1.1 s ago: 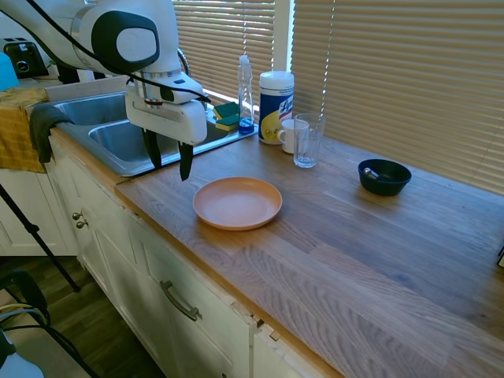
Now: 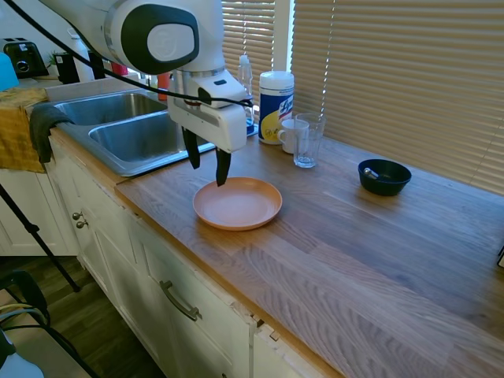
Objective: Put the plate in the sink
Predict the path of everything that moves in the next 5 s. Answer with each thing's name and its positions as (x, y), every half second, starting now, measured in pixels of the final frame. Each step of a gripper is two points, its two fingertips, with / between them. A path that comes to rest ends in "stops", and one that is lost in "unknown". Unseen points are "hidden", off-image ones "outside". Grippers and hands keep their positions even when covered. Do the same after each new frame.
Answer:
orange plate: (237, 203) (237, 203) (237, 203) (236, 202) (233, 199) (229, 195) (216, 176) (193, 141) (171, 120) (162, 119) (156, 124)
gripper: (226, 182)/(202, 166) (264, 206)/(239, 185) (273, 223)/(247, 200) (270, 222)/(250, 204) (267, 219)/(257, 210) (261, 211)/(260, 210) (258, 194)/(258, 194) (233, 150)/(233, 150) (206, 127)/(206, 127) (186, 116)/(186, 116) (178, 123)/(178, 123)

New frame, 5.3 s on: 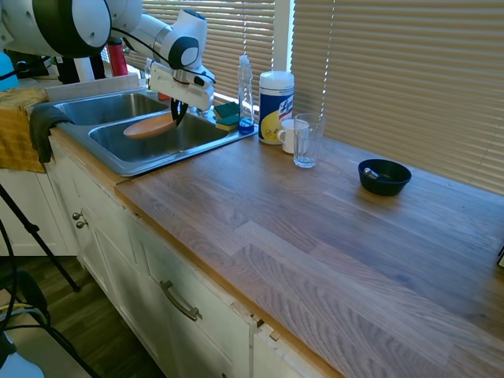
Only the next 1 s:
orange plate: (152, 126) (151, 144) (150, 155)
gripper: (177, 123)/(177, 123) (175, 140)/(175, 140) (174, 154)/(174, 154)

